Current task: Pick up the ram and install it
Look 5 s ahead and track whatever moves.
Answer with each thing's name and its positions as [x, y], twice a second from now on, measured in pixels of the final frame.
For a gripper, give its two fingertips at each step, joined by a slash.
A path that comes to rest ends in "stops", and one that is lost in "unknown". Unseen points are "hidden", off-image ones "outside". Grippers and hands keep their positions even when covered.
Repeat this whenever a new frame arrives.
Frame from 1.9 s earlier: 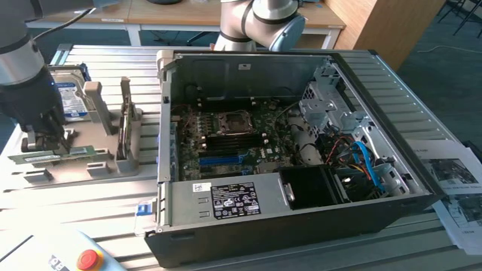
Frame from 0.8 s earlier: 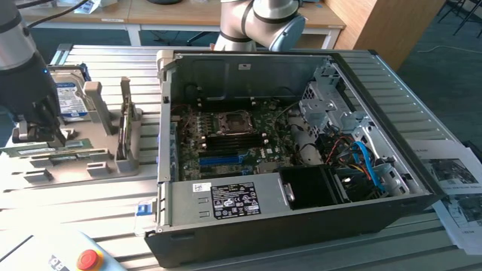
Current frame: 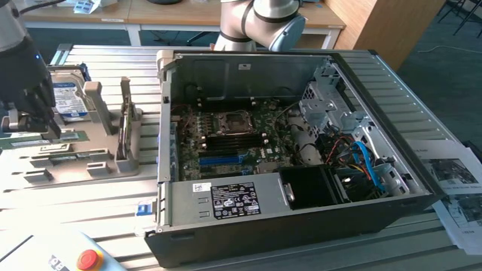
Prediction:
green RAM stick: [42, 140] [39, 135] [35, 129] [32, 123] [29, 117] [25, 112] [21, 107] [18, 102] [15, 99] stops
gripper: [54, 135]/[54, 136] [51, 130]/[51, 131] [48, 125]/[47, 126] [44, 120]/[44, 121] [40, 114]/[40, 115] [36, 108]/[36, 110] [33, 103]/[32, 104] [29, 98]/[29, 99] [26, 93]/[26, 94] stops

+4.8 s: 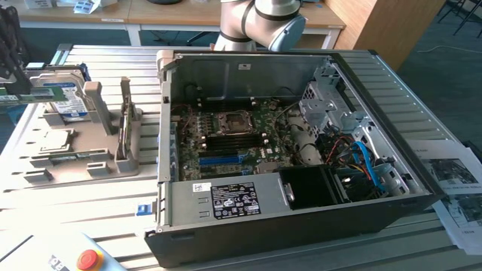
green RAM stick: [14, 96] [19, 95] [24, 95] [31, 95] [39, 95] [48, 95] [57, 95] [66, 95] [73, 95] [81, 95] [89, 95]
gripper: [25, 91]/[24, 92] [29, 91]/[28, 92] [36, 91]/[36, 92] [43, 91]/[42, 92] [50, 91]/[50, 92] [57, 91]/[57, 92] [64, 91]/[64, 92] [76, 91]/[75, 92] [91, 91]/[90, 91] [98, 90]/[98, 91] [105, 90]/[105, 91]

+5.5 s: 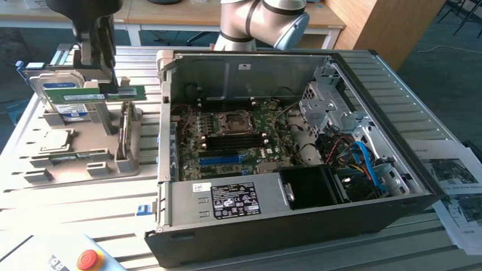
green RAM stick: [96, 95] [104, 95] [111, 94] [118, 94] [125, 94] [132, 94] [140, 94] [147, 94] [154, 94] [162, 93] [169, 93]
gripper: [112, 90]/[112, 91] [119, 90]/[119, 91] [126, 90]/[126, 91] [133, 90]/[132, 91] [140, 90]/[140, 91] [147, 89]/[147, 90] [154, 89]/[154, 90] [161, 89]/[161, 90] [168, 89]/[168, 90] [176, 89]/[176, 90] [183, 89]/[183, 90]

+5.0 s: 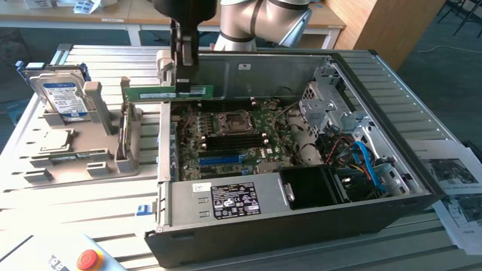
green RAM stick: [169, 93] [178, 93] [186, 93] [193, 93] [200, 93] [206, 93] [212, 93] [216, 93] [222, 93] [230, 93] [237, 93]
gripper: [183, 89]/[183, 90] [191, 89]/[191, 90] [199, 89]/[199, 90] [207, 89]/[207, 89] [213, 88]/[213, 89] [219, 88]/[219, 89] [224, 88]/[224, 89] [229, 88]/[229, 89] [235, 88]/[236, 89] [243, 88]/[243, 89] [250, 88]/[251, 89]

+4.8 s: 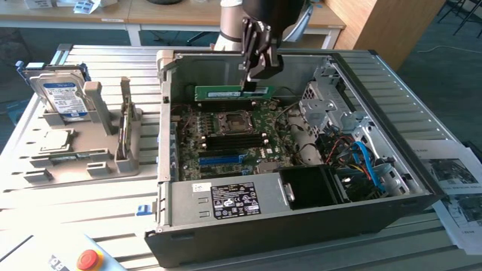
green RAM stick: [234, 93] [241, 93] [247, 93] [250, 93] stops
gripper: [247, 88]/[248, 89] [254, 88]/[254, 88] [260, 87]/[261, 88] [262, 87]/[262, 88] stops

